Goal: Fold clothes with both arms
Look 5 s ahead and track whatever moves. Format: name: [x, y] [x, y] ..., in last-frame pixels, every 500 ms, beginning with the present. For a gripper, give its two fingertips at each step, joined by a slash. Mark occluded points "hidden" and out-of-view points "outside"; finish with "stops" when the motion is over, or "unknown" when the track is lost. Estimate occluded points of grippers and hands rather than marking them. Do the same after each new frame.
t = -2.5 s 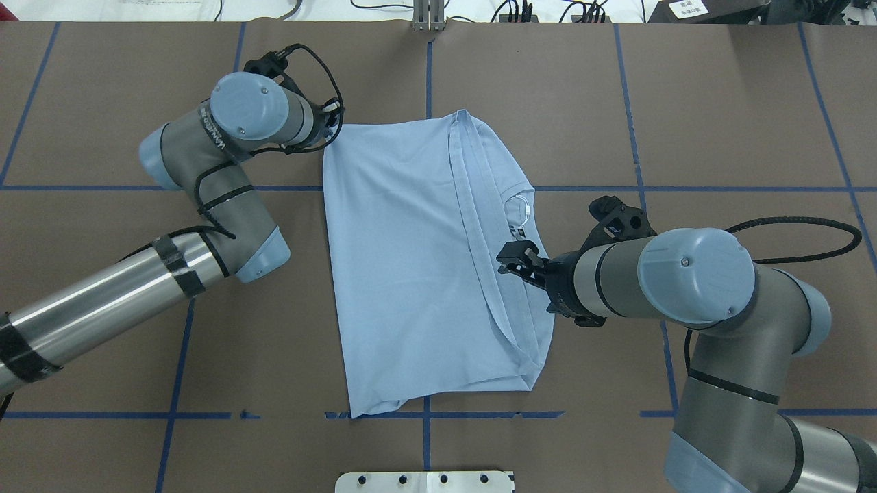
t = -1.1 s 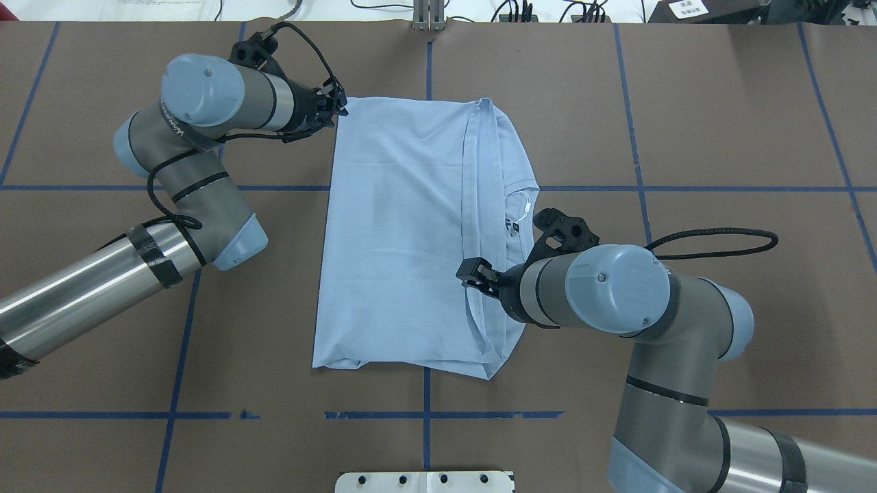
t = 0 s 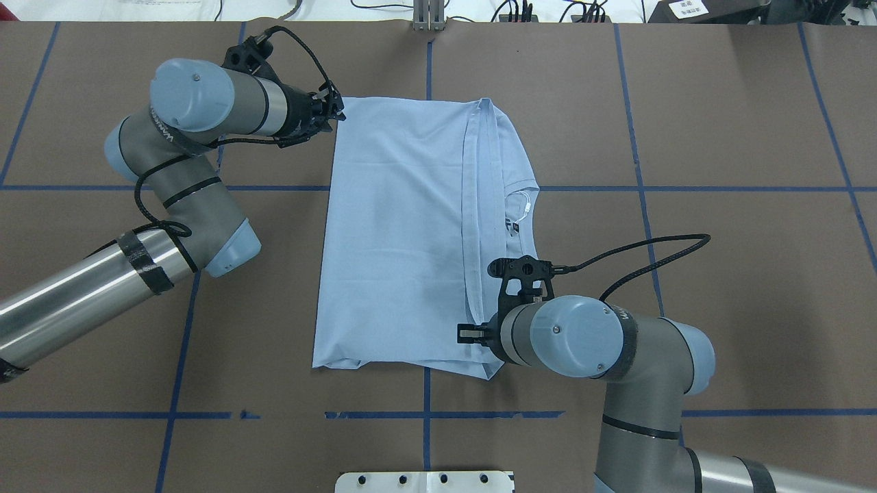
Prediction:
robot's left gripper: [331, 127]/[343, 116] [331, 128]/[343, 117] [332, 128]/[344, 117] [333, 127]/[345, 116] [332, 129]/[344, 118] [329, 131]/[342, 121] [327, 124]/[339, 112] [314, 128]/[327, 117] stops
robot's right gripper: [472, 335]/[497, 335] [476, 335]/[491, 335] [484, 338]/[484, 338] [501, 340]/[501, 340] [507, 362]/[508, 362] [489, 361]/[525, 363] [488, 351]/[522, 365] [483, 338]/[517, 361] [488, 337]/[521, 360] [491, 341]/[521, 361] [497, 348]/[513, 359]

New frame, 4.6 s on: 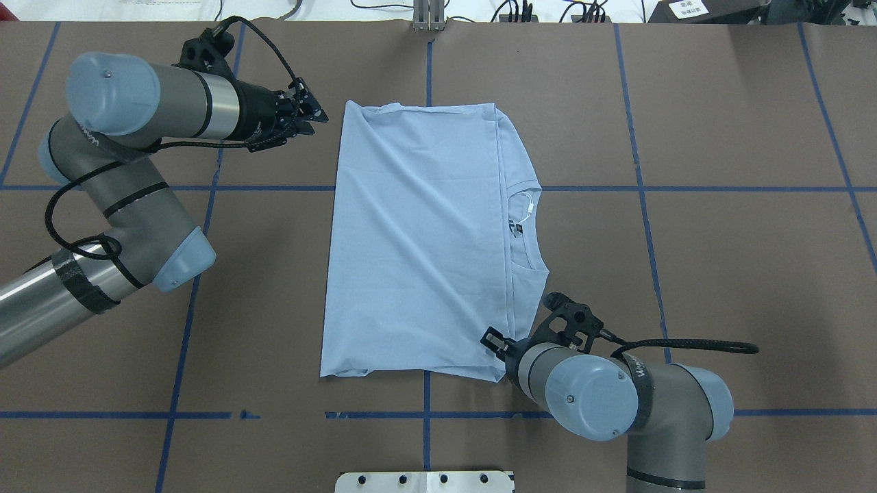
light blue T-shirt: [429, 240] [429, 240] [429, 241] [436, 251] [441, 253] [441, 253] [441, 253] [441, 253] [442, 253] [442, 254] [435, 285]
robot's left gripper: [313, 128]/[325, 116] [312, 128]/[325, 117] [307, 133]/[319, 121] [302, 233]/[319, 216] [321, 341]/[345, 319] [328, 384]/[353, 363] [334, 395]/[354, 379] [336, 399]/[354, 385] [347, 392]/[348, 392] [355, 390]/[356, 390] [350, 422]/[351, 422]
robot's right gripper: [492, 342]/[520, 361] [502, 352]/[508, 356] [502, 354]/[503, 355] [512, 361]/[513, 362] [520, 361]/[521, 362] [518, 361]/[520, 362] [517, 361]/[519, 362] [517, 361]/[518, 362] [517, 361]/[518, 362] [516, 360]/[517, 361] [527, 366]/[528, 367]

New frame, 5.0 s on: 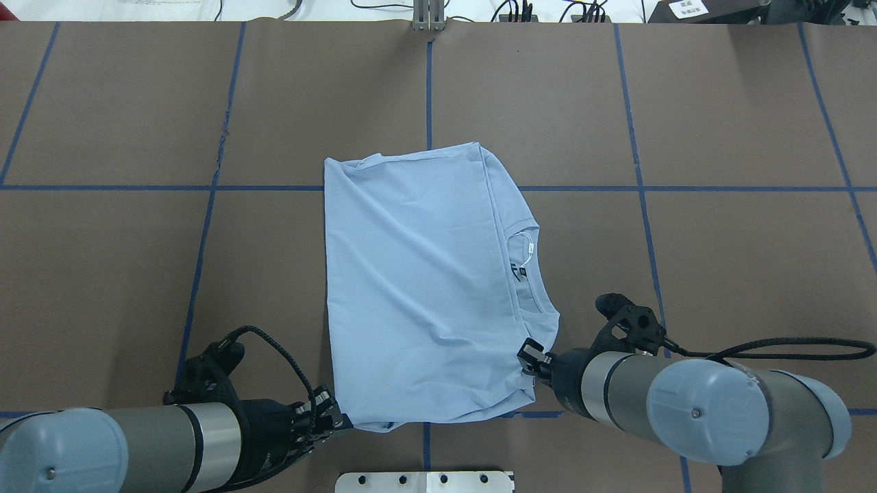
light blue T-shirt: [434, 288] [427, 249] [429, 230] [427, 220] [426, 215] stops
robot's left gripper: [349, 421]/[350, 420] [347, 321]/[347, 320] [323, 211]/[323, 211] [321, 179]/[321, 179] [301, 133]/[313, 126] [276, 123]/[315, 102] [221, 100]/[262, 82] [200, 101]/[241, 84] [199, 101]/[241, 83] [194, 107]/[235, 89] [153, 110]/[196, 103]
robot's right gripper: [527, 366]/[529, 367] [501, 289]/[502, 290] [489, 198]/[490, 199] [480, 174]/[481, 176] [496, 130]/[515, 142] [523, 86]/[563, 110] [518, 121]/[535, 132] [473, 172]/[473, 172] [472, 164]/[472, 164] [513, 104]/[513, 104] [638, 82]/[638, 82]

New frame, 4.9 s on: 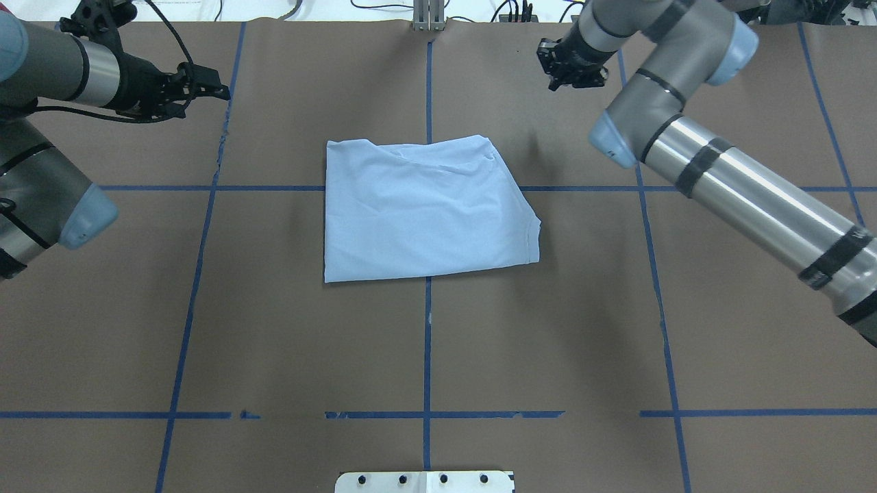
robot's left gripper: [167, 112]/[210, 102] [35, 75]/[85, 80] outside outside outside outside outside outside outside stops
robot's right gripper: [607, 85]/[607, 85] [790, 69]/[790, 69] outside outside outside outside outside stops

